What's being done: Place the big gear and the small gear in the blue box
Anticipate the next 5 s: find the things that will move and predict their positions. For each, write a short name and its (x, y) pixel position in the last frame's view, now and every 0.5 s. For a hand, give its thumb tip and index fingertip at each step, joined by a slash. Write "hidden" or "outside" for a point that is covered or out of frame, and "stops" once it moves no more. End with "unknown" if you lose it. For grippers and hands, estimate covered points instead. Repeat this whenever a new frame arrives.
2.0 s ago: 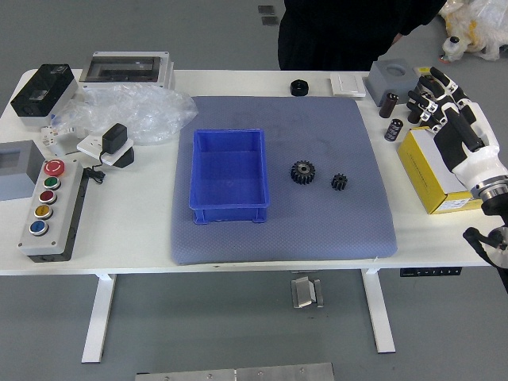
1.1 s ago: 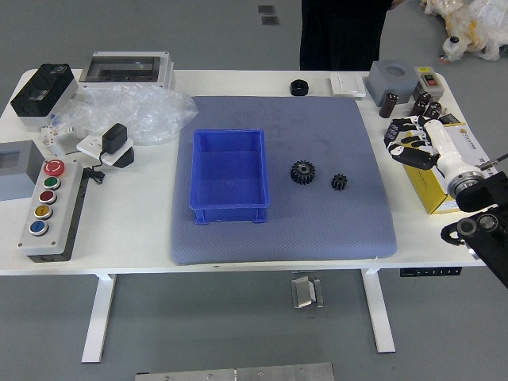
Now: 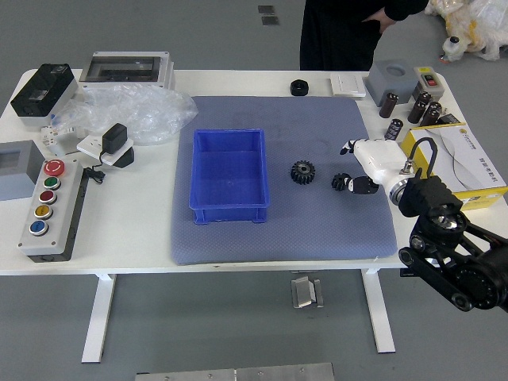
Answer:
small black gear: (339, 182) (339, 182) (339, 182) (339, 182) (339, 182) (339, 182) (340, 183) (342, 169) (334, 142) (292, 126) (236, 136)
white and black robot hand: (345, 181)/(341, 152) (346, 187)/(342, 163) (344, 190)/(340, 167) (341, 191)/(336, 168) (337, 193)/(333, 172) (337, 194)/(333, 175) (337, 194)/(334, 176) (339, 180)/(337, 162) (331, 154)/(328, 135) (290, 139)/(287, 118) (236, 150)/(231, 126)

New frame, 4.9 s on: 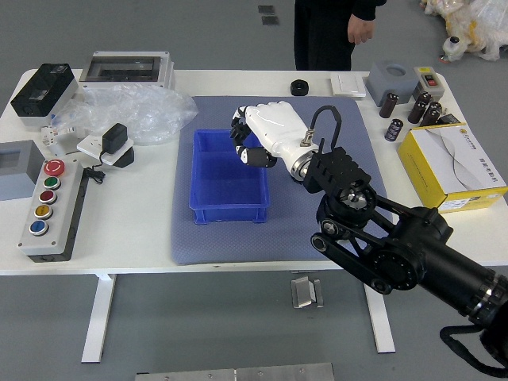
small black gear: (239, 133) (225, 151) (214, 175) stops
white and black robot hand: (239, 147)/(234, 122) (225, 164)/(221, 140) (214, 173)/(214, 124) (244, 154)/(250, 107) (286, 163)/(293, 127) (299, 179)/(298, 151) (300, 180)/(297, 152) (297, 182)/(294, 154) (296, 185)/(293, 157) (297, 185)/(294, 159) (297, 186)/(296, 163)

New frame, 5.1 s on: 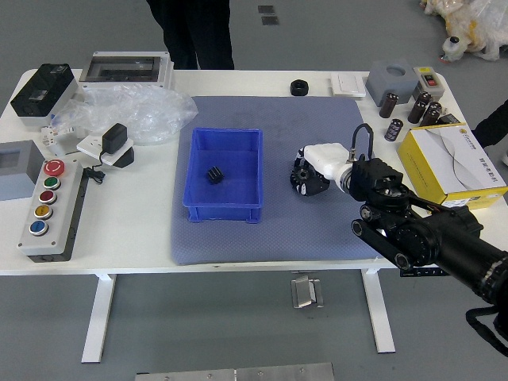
small black gear: (215, 175) (215, 175) (215, 175) (215, 175) (215, 175) (219, 171) (234, 158) (241, 154) stops
big black gear: (302, 175) (306, 164) (310, 146) (294, 124) (250, 123) (235, 147) (239, 177) stops
white and black robot hand: (298, 187)/(297, 164) (303, 172)/(301, 151) (306, 155)/(304, 132) (291, 135)/(288, 109) (249, 136)/(242, 108) (229, 150)/(225, 116) (233, 145)/(240, 95) (279, 116)/(294, 73) (325, 87)/(342, 56) (354, 76)/(366, 54) (377, 68)/(385, 53)

